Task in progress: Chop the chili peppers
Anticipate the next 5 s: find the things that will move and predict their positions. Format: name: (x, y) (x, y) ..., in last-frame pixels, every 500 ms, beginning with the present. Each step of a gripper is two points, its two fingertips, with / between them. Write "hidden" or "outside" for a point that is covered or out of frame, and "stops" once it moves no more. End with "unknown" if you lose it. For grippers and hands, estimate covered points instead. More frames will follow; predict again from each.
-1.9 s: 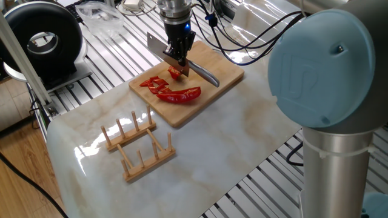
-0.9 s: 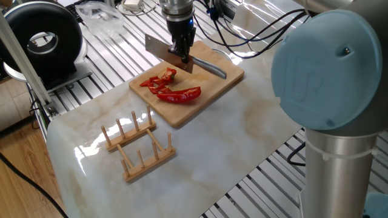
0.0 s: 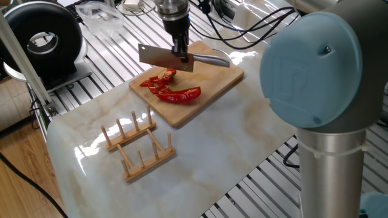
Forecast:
steel cleaver: (178, 59) (171, 55) (166, 56) (163, 53) (153, 57) (148, 63) (147, 67) (150, 68) (158, 66) (162, 64) (167, 60)
red chili stem-end piece: (169, 74) (169, 74) (169, 74) (169, 74) (169, 74) (169, 74) (169, 74) (171, 74) (177, 71) stops
gripper: (185, 62)/(185, 61) (180, 58)/(180, 57) (175, 58)/(175, 58) (174, 55)/(173, 54) (164, 58)/(164, 58) (158, 64)/(158, 63) (157, 67)/(157, 67) (159, 69)/(159, 68) (165, 67)/(165, 66) (170, 65)/(170, 64) (174, 59)/(174, 59)

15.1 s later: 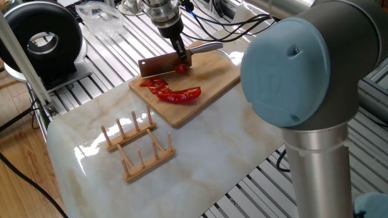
steel cleaver: (175, 60) (176, 60) (173, 61) (170, 62) (166, 63) (167, 61) (170, 60) (176, 58) (171, 53) (160, 48) (156, 50)
red chili stem-end piece: (181, 68) (182, 68) (179, 70) (176, 72) (172, 74) stops
gripper: (183, 59)/(183, 59) (184, 59)/(184, 59) (184, 61)/(184, 60) (180, 63)/(180, 63) (175, 63)/(174, 62) (175, 61)/(174, 60) (178, 60)/(178, 59) (184, 57)/(184, 57) (182, 55)/(181, 54) (170, 50)/(170, 49) (166, 51)/(166, 51)

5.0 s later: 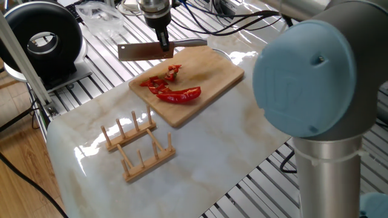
steel cleaver: (156, 50) (156, 54) (157, 57) (159, 59) (160, 59) (162, 57) (162, 55) (160, 54) (160, 56) (160, 58) (159, 59)
gripper: (166, 51)/(166, 51) (165, 55)/(165, 55) (166, 58)/(166, 58) (168, 59)/(168, 59) (169, 61)/(169, 61) (173, 58)/(173, 58) (172, 56)/(172, 56) (169, 56)/(169, 55) (169, 57)/(169, 57) (169, 59)/(169, 59) (168, 61)/(168, 60)

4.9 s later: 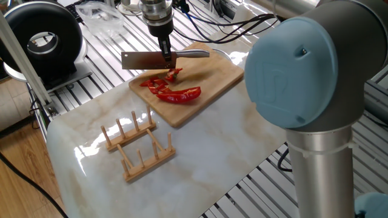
steel cleaver: (159, 59) (156, 60) (151, 61) (150, 60) (154, 60) (155, 62) (152, 63) (148, 64) (149, 63) (153, 63) (155, 64)
gripper: (168, 60)/(168, 60) (166, 62)/(165, 61) (160, 63)/(160, 63) (159, 62)/(159, 62) (163, 61)/(163, 61) (165, 63)/(165, 63) (162, 65)/(162, 64) (157, 67)/(157, 66) (158, 66)/(158, 65) (162, 65)/(162, 65) (164, 67)/(164, 66)

